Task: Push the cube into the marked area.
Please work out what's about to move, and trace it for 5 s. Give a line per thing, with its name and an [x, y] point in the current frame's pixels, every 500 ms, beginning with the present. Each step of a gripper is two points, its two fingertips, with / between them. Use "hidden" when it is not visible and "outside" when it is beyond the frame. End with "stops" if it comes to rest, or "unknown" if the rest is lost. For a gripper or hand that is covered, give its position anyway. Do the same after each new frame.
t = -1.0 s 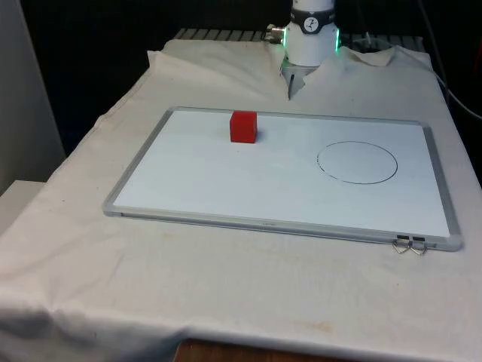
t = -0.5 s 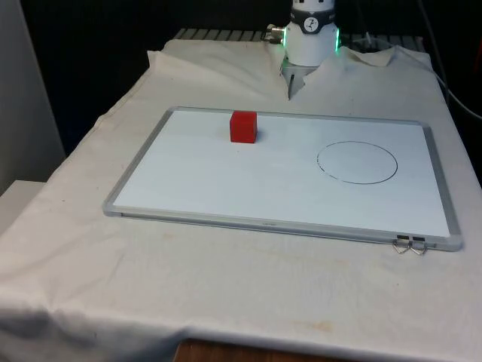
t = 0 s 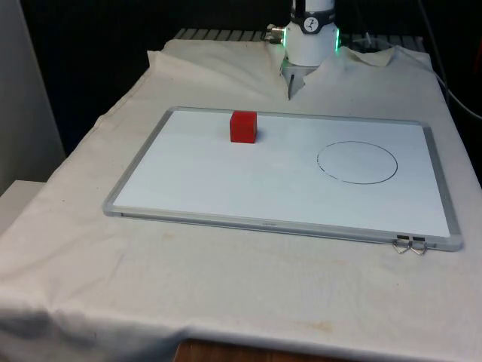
red cube: [243, 127] [243, 127] [243, 127] [243, 127] [243, 127] [243, 127] [243, 127] [244, 127] [250, 129] [269, 136] [288, 142]
black robot gripper: [298, 16]/[302, 16] [280, 31]/[285, 31] [255, 54]/[259, 54] [235, 73]/[239, 73] [223, 93]/[227, 93] [220, 112]/[224, 112] [223, 121]/[227, 121] [226, 122]/[230, 122] [232, 123]/[236, 123] [250, 129]/[255, 129] [269, 136]/[273, 136]

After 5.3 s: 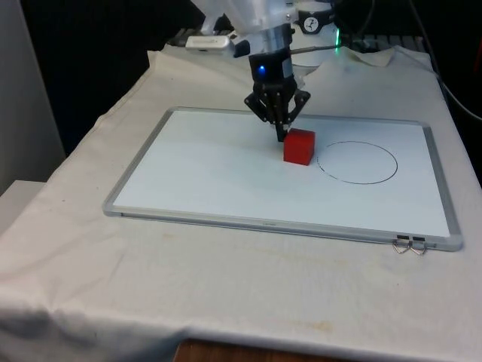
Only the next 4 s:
red cube: [299, 146] [322, 152] [345, 158] [368, 164] [370, 164] [372, 164] [373, 164] [370, 161] [370, 160]
black robot gripper: [280, 140]/[285, 140] [303, 148]/[307, 148] [325, 156]/[329, 156] [347, 164]/[352, 164] [349, 167]/[354, 167] [352, 170]/[357, 169] [370, 173]/[375, 173] [384, 175]/[389, 174] [388, 170]/[392, 169]

